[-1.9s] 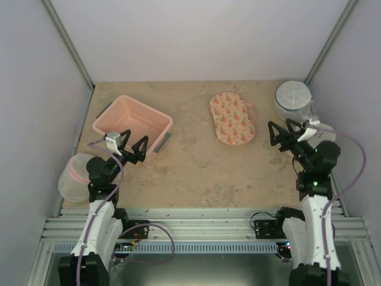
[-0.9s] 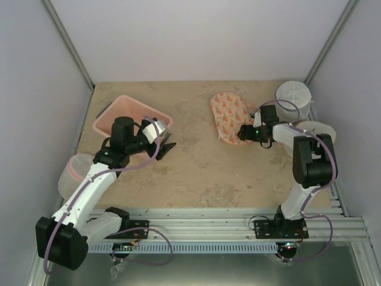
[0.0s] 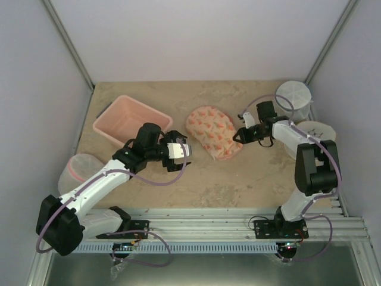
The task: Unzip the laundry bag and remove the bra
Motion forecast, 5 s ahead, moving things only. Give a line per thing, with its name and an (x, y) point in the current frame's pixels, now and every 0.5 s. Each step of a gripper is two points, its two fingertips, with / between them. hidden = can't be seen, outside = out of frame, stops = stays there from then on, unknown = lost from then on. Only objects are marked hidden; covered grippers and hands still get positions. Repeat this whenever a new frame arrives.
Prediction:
peach patterned mesh laundry bag: (214, 132) (201, 139) (200, 140) (200, 142) (194, 145) (192, 145) (192, 145) (192, 145) (192, 143) (193, 145) (190, 148)
robot's left gripper: (187, 138)/(190, 162) (192, 150)/(190, 173) (191, 140)/(193, 160) (194, 152)/(194, 154) (194, 151)/(194, 151) (193, 146)/(193, 147) (193, 146)/(194, 146) (193, 146)/(194, 147) (192, 149)/(192, 150) (192, 154)/(192, 156) (194, 140)/(201, 160)
robot's right gripper: (234, 139)/(235, 139) (221, 138)/(222, 138) (219, 140)/(220, 139) (219, 136)/(221, 135) (228, 104)/(238, 98) (203, 140)/(207, 134) (196, 139)/(199, 136) (195, 140)/(195, 140) (205, 139)/(205, 139) (215, 134)/(215, 134) (210, 132)/(211, 131)

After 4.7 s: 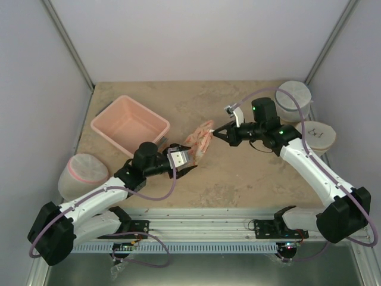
peach patterned mesh laundry bag: (193, 146) (188, 149) (190, 148) (195, 145) (201, 144) (198, 146) (200, 147) (205, 152) (206, 157) stops
robot's left gripper: (191, 148)/(197, 166) (194, 133)/(202, 149) (194, 136)/(195, 137) (193, 137)/(193, 137) (191, 139)/(191, 139) (184, 141)/(194, 160) (184, 139)/(192, 151) (187, 141)/(192, 158) (189, 149)/(189, 169) (191, 147)/(190, 166) (191, 144)/(191, 165)
robot's right gripper: (214, 133)/(214, 133) (203, 133)/(203, 133) (200, 131)/(200, 131) (218, 125)/(218, 125) (227, 126)/(227, 126) (209, 132)/(209, 132) (197, 143)/(197, 142) (197, 149)/(197, 148) (199, 154)/(199, 154) (199, 159)/(199, 159) (199, 161)/(199, 161)

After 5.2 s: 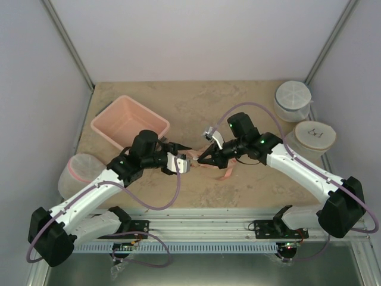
peach patterned mesh laundry bag: (207, 159) (210, 155) (216, 147) (216, 149) (206, 159) (193, 165) (187, 167) (186, 167) (189, 164) (196, 162) (195, 165)
robot's left gripper: (191, 149)/(191, 164) (194, 154)/(194, 154) (202, 140)/(202, 140) (195, 150)/(195, 150) (186, 155)/(191, 173) (186, 141)/(195, 163) (193, 146)/(199, 162) (195, 157)/(195, 157) (194, 158)/(194, 158) (194, 155)/(194, 155) (193, 153)/(198, 172)
robot's right gripper: (198, 161)/(199, 161) (215, 149)/(215, 149) (239, 134)/(239, 134) (242, 134)/(242, 134) (225, 146)/(225, 146) (209, 155)/(209, 155) (203, 155)/(203, 155) (202, 156)/(202, 156) (217, 147)/(217, 147) (236, 143)/(236, 143) (224, 149)/(224, 149)

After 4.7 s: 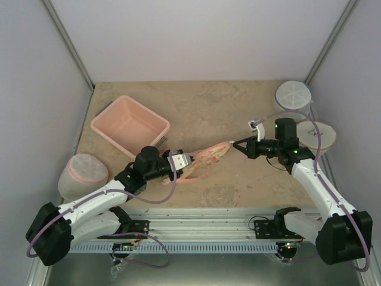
peach patterned mesh laundry bag: (198, 162) (193, 169) (187, 169) (187, 167) (192, 164) (199, 160) (195, 164) (199, 175) stops
robot's left gripper: (193, 158)/(193, 160) (198, 148)/(203, 171) (198, 145)/(206, 158) (201, 149)/(202, 150) (202, 156)/(202, 157) (200, 163)/(201, 163) (198, 176)/(198, 176) (200, 175)/(194, 199) (157, 123)/(179, 136) (121, 127)/(145, 129) (120, 130)/(143, 131)
robot's right gripper: (234, 144)/(234, 144) (217, 149)/(217, 149) (206, 147)/(206, 147) (202, 147)/(202, 147) (221, 138)/(221, 138) (232, 150)/(232, 150) (233, 152)/(238, 151) (222, 149)/(230, 146) (188, 167)/(204, 154) (170, 182)/(185, 165) (181, 175)/(195, 158)

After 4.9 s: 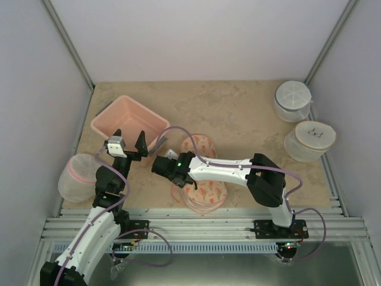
peach patterned mesh laundry bag: (201, 174) (201, 172) (219, 175) (219, 175) (219, 175) (219, 175) (219, 175) (232, 181) (244, 160) (248, 154) (248, 154)
light orange bra: hidden (197, 173) (197, 173) (197, 173) (197, 173) (197, 173) (197, 173) (208, 177) (225, 162) (230, 157) (231, 154)
pink plastic tub: (130, 127) (130, 127) (130, 127) (130, 127) (130, 127) (130, 127) (141, 136) (160, 144) (168, 145) stops
robot's left gripper: (120, 130)/(143, 131) (121, 129)/(144, 132) (122, 129)/(145, 132) (123, 130)/(146, 132) (130, 106)/(153, 115) (136, 132)/(149, 138) (157, 149)/(167, 155) (180, 151)/(189, 156) (192, 146)/(201, 151) (191, 132)/(202, 138) (185, 116)/(198, 123)
robot's right gripper: (181, 175)/(194, 159) (205, 161)/(222, 148) (241, 142)/(265, 138) (204, 149)/(214, 145) (198, 160)/(208, 154) (203, 176)/(213, 169) (211, 179)/(222, 173) (230, 162)/(244, 159) (233, 138)/(246, 135) (237, 125)/(254, 123) (243, 165)/(257, 168)

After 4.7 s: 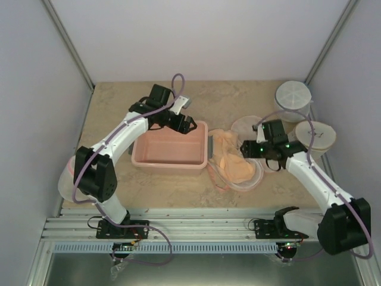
light orange bra: (230, 157) (232, 152) (234, 146) (242, 146) (246, 151) (247, 152) (249, 151) (216, 143) (180, 136) (171, 146) (167, 153)
robot's left gripper: (183, 121)/(196, 127) (185, 117)/(198, 124) (185, 116)/(198, 123) (215, 113)/(226, 120) (234, 133)/(246, 138) (227, 135)/(240, 141) (237, 137)/(238, 137) (212, 97)/(212, 97) (155, 121)/(155, 121) (149, 141)/(149, 141) (147, 146)/(151, 148)
robot's right gripper: (241, 148)/(256, 149) (243, 170)/(256, 174) (248, 161)/(248, 161) (264, 153)/(264, 153) (266, 161)/(266, 161) (266, 160)/(266, 160) (267, 158)/(267, 158) (255, 122)/(255, 122) (196, 117)/(196, 117) (193, 134)/(194, 133) (192, 134)/(198, 130)

